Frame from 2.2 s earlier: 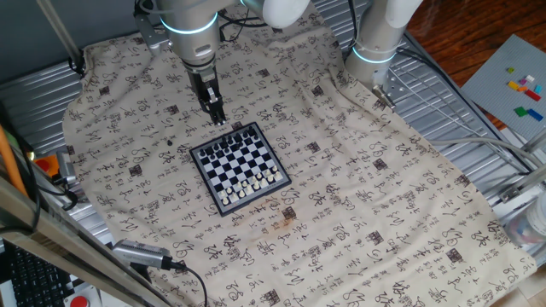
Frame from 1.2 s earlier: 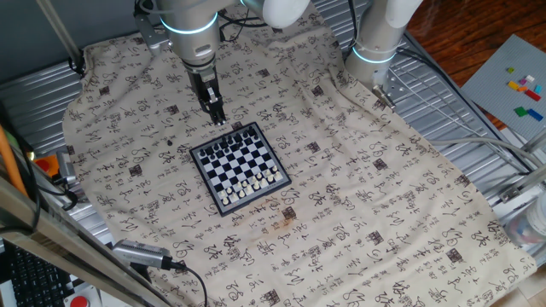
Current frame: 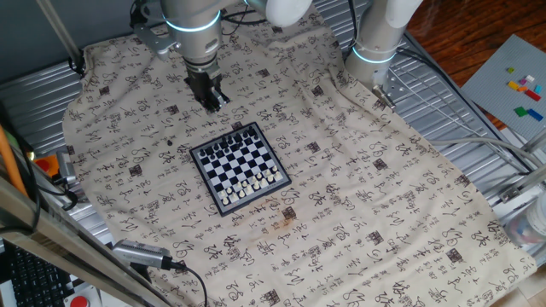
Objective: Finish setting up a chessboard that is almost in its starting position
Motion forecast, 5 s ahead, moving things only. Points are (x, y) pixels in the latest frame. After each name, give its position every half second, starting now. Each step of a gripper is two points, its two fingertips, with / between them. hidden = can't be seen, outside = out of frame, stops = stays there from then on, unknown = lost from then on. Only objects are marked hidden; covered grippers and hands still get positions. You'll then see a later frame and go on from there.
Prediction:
robot gripper: (212, 113)/(227, 105) (204, 114)/(217, 107) (167, 116)/(177, 110) (158, 124)/(167, 119) (161, 128)/(171, 123) (161, 131)/(170, 126) (160, 137)/(169, 132) (161, 142)/(169, 136) (165, 143)/(173, 137) stops

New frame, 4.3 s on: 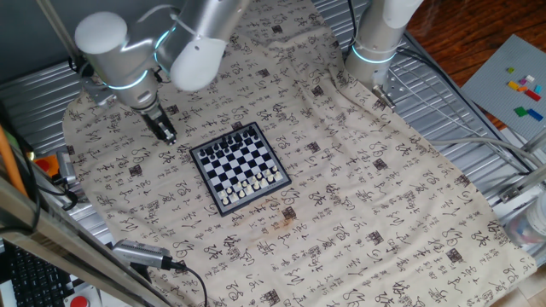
black chess pawn: (169, 142) (169, 142) (170, 141) (171, 141) (179, 149) (187, 154) (198, 159) (205, 158) (209, 158) (207, 159) (206, 160)
robot gripper: (167, 144)/(176, 139) (167, 143)/(175, 138) (167, 142)/(175, 137) (169, 142)/(176, 138) (177, 151)/(184, 147) (184, 156)/(191, 152) (195, 159)/(202, 156) (203, 159)/(209, 155) (207, 159)/(214, 156) (204, 160)/(211, 157) (203, 161)/(210, 158)

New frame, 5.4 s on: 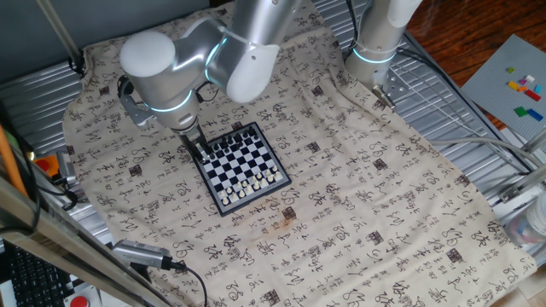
robot gripper: (203, 162)/(210, 159) (203, 162)/(210, 159) (202, 162)/(209, 159) (203, 162)/(210, 159) (204, 162)/(212, 157) (203, 162)/(212, 157) (203, 162)/(212, 157) (204, 162)/(212, 157) (204, 162)/(213, 157) (205, 160)/(214, 155) (203, 153)/(212, 148)

